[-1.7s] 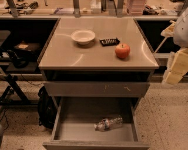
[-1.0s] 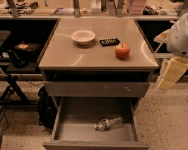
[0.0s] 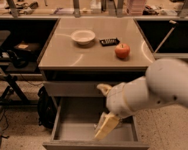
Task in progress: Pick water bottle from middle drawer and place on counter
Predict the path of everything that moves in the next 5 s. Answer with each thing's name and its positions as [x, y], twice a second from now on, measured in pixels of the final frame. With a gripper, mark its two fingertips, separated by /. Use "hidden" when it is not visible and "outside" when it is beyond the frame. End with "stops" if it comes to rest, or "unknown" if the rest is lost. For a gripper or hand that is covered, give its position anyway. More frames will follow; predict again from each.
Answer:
robot gripper with yellow fingers: [97, 86]/[96, 139] [79, 108]/[78, 147] [83, 105]/[77, 143] [98, 91]/[84, 133] [110, 85]/[92, 128] [125, 79]/[106, 122] [147, 64]/[134, 107] [151, 62]/[140, 107] [144, 75]/[141, 117] [138, 86]/[143, 125] [135, 90]/[139, 128]

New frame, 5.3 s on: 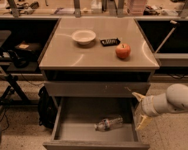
clear plastic water bottle: [109, 123] [109, 123] [109, 123] [109, 123] [109, 123] [109, 123] [109, 122] [109, 121] [110, 121] [116, 113] [125, 100]
robot gripper with yellow fingers: [132, 93]/[137, 129] [120, 102]/[124, 135] [116, 106]/[119, 138] [113, 108]/[116, 139] [105, 105]/[108, 133] [104, 107]/[107, 131] [103, 112]/[104, 127] [102, 115]/[103, 124] [103, 116]/[103, 123] [108, 108]/[108, 116] [117, 94]/[118, 103]

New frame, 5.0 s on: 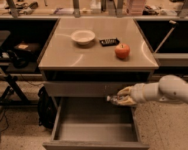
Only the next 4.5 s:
clear plastic water bottle: [125, 100] [131, 91] [137, 82] [136, 62] [126, 42] [110, 38] [87, 50] stops
robot gripper with yellow fingers: [117, 94]/[118, 103] [122, 84]/[123, 93] [127, 75]/[128, 84] [125, 53]/[125, 65] [113, 33]/[115, 46] [98, 30]/[100, 41] [77, 45]/[80, 52] stops

